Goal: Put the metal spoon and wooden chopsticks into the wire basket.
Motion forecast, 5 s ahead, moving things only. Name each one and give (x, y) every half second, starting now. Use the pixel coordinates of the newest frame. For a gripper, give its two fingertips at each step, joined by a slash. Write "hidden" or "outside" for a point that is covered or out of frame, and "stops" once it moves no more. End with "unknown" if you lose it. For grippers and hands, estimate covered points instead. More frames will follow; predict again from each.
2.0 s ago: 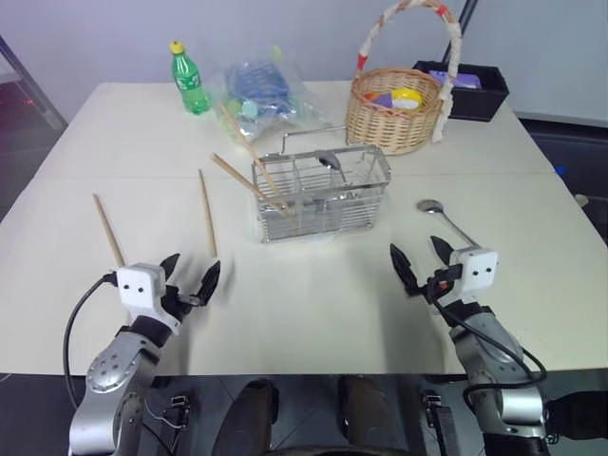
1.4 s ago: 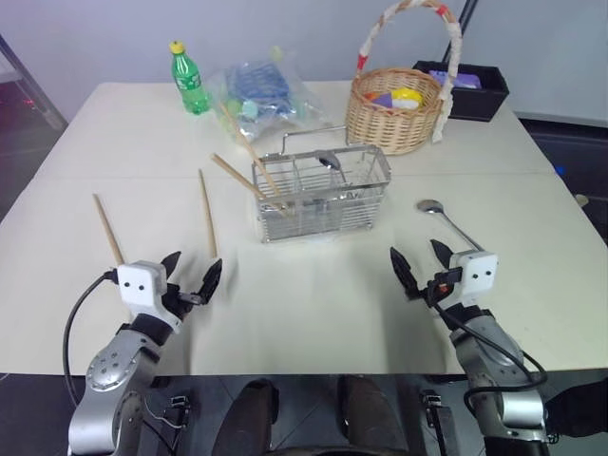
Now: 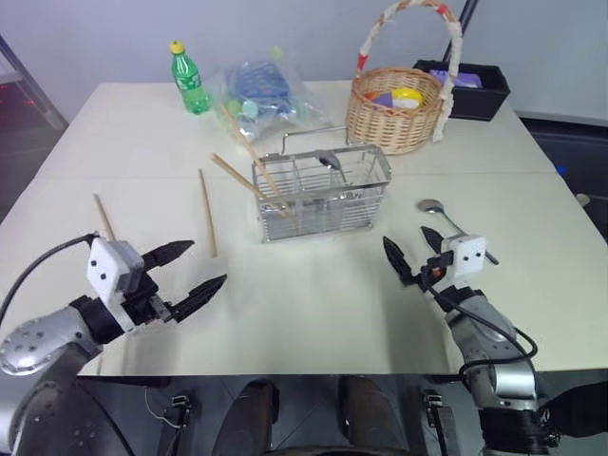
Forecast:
metal spoon: (455, 229) (455, 229) (455, 229) (455, 229) (455, 229) (455, 229) (455, 183) (455, 125) (455, 66) (395, 69) (367, 95)
left gripper: (194, 242)/(227, 275) (237, 233)/(255, 281) (248, 219)/(268, 261) (257, 219)/(277, 259) (257, 223)/(280, 263) (262, 224)/(282, 268) (265, 223)/(284, 267) (265, 219)/(285, 262) (266, 216)/(285, 258) (264, 216)/(285, 258) (258, 211)/(282, 252)
right gripper: (384, 236)/(421, 226) (383, 232)/(420, 221) (410, 212)/(448, 199) (447, 235)/(478, 219) (436, 232)/(462, 213) (428, 235)/(451, 215) (435, 185)/(452, 170) (442, 123)/(454, 114) (448, 61)/(455, 58) (389, 56)/(396, 54) (361, 89)/(369, 87)

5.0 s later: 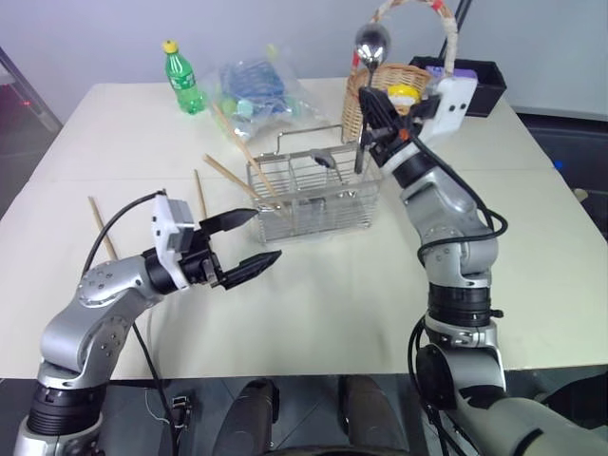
metal spoon: (367, 95) (362, 118) (368, 165) (373, 165) stops
left gripper: (258, 211)/(282, 252) (250, 204)/(275, 243) (242, 199)/(268, 237) (187, 204)/(223, 226) (177, 213)/(216, 220) (182, 220)/(219, 220) (175, 205)/(211, 203) (178, 193)/(216, 187) (185, 200)/(217, 195) (192, 206)/(215, 202) (199, 211)/(208, 209)
right gripper: (361, 89)/(369, 87) (352, 92)/(374, 90) (352, 97)/(397, 86) (373, 154)/(412, 124) (384, 231)/(412, 188) (389, 242)/(419, 200) (381, 240)/(413, 201) (376, 236)/(408, 196) (377, 240)/(409, 200) (379, 248)/(411, 209) (382, 257)/(412, 219)

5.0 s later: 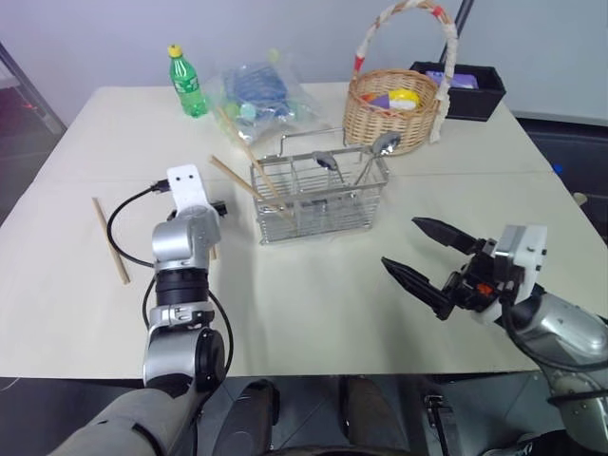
wooden chopstick: (204, 216) (184, 174) (165, 133) (161, 85) (150, 25) (246, 56) (265, 67) (284, 78) (301, 90) (297, 162) (297, 162)
left gripper: (199, 211)/(208, 209) (180, 170)/(188, 169) (161, 129)/(168, 128) (159, 89)/(164, 88) (141, 0)/(145, 0) (245, 24)/(250, 26) (264, 45)/(269, 47) (284, 66)/(289, 68) (295, 77)/(304, 80) (276, 55)/(296, 58) (201, 26)/(228, 25)

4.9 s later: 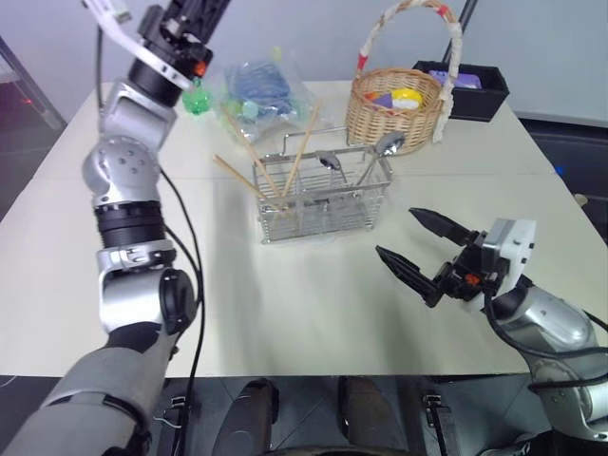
wooden chopstick: hidden (111, 237) (111, 237) (111, 237) (110, 238) (101, 224) (95, 132) (160, 9) (258, 37) (292, 74) (294, 94)
left gripper: (219, 0)/(243, 0) (131, 130)/(167, 125) (86, 208)/(123, 199) (86, 234)/(120, 223) (89, 236)/(114, 226) (95, 222)/(101, 219) (91, 133)/(97, 131) (150, 1)/(156, 1) (256, 17)/(261, 18) (292, 69)/(297, 70) (292, 86)/(298, 87)
right gripper: (376, 246)/(409, 209) (384, 263)/(407, 215) (396, 275)/(413, 222) (403, 276)/(418, 222) (402, 277)/(418, 223) (403, 280)/(418, 226) (398, 277)/(417, 227) (390, 273)/(411, 226) (389, 266)/(412, 220) (393, 242)/(422, 200) (394, 235)/(424, 194)

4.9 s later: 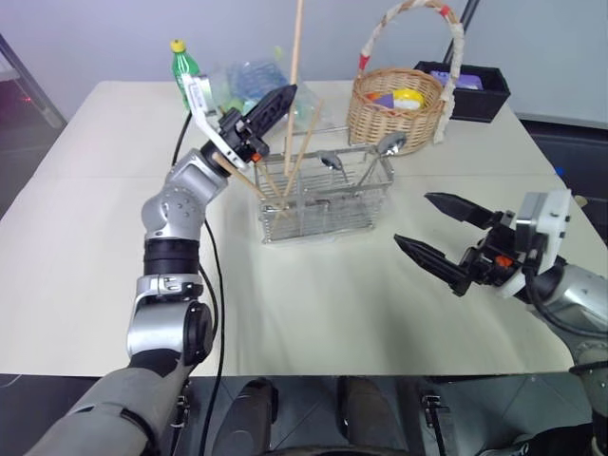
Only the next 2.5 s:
wooden chopstick: (294, 83) (294, 138) (295, 161) stops
left gripper: (293, 85)/(297, 85) (290, 91)/(299, 93) (280, 58)/(292, 58) (259, 0)/(273, 0) (208, 67)/(224, 68) (157, 133)/(175, 136)
right gripper: (394, 236)/(425, 195) (392, 234)/(422, 193) (388, 230)/(418, 189) (383, 229)/(411, 187) (402, 216)/(436, 184) (421, 203)/(460, 181)

